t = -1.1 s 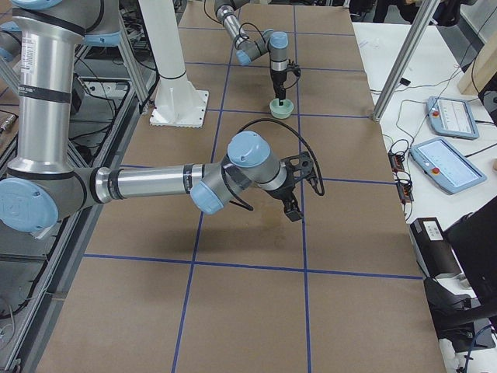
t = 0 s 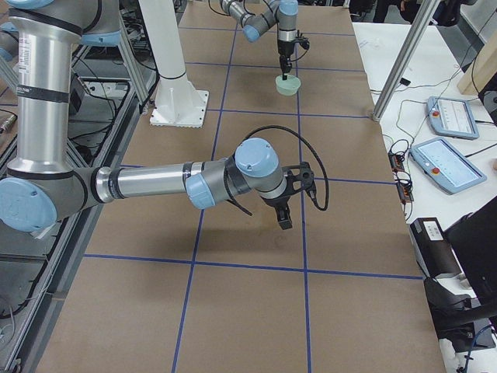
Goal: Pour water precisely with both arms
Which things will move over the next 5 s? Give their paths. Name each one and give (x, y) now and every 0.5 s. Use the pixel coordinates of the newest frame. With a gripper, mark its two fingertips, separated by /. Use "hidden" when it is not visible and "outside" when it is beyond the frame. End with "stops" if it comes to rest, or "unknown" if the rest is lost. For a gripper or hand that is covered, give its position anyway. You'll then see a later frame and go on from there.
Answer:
pale green bowl: (287, 85) (283, 62) (279, 46) (274, 45) (269, 44) stops
robot's left gripper: (283, 81)/(284, 82) (279, 54)/(279, 54) (277, 40)/(277, 40) (270, 36)/(270, 36) (268, 39)/(268, 39) (267, 40)/(267, 40) (269, 36)/(268, 40) (277, 24)/(275, 32) outside/(289, 8) outside/(287, 1) outside
robot's right gripper: (283, 195)/(289, 222) (273, 205)/(277, 232) (257, 222)/(259, 248) (258, 224)/(261, 250) (264, 223)/(266, 249) (263, 223)/(265, 249) (264, 222)/(266, 248) (265, 221)/(267, 247) (265, 217)/(268, 243) (265, 217)/(267, 243) (263, 219)/(263, 247)

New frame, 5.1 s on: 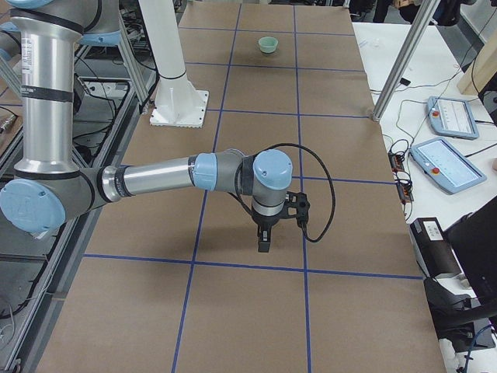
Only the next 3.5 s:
robot's right gripper: (262, 220)/(262, 247) (258, 225)/(256, 253) (261, 231)/(261, 259) (267, 236)/(267, 265) (269, 235)/(269, 263) stops

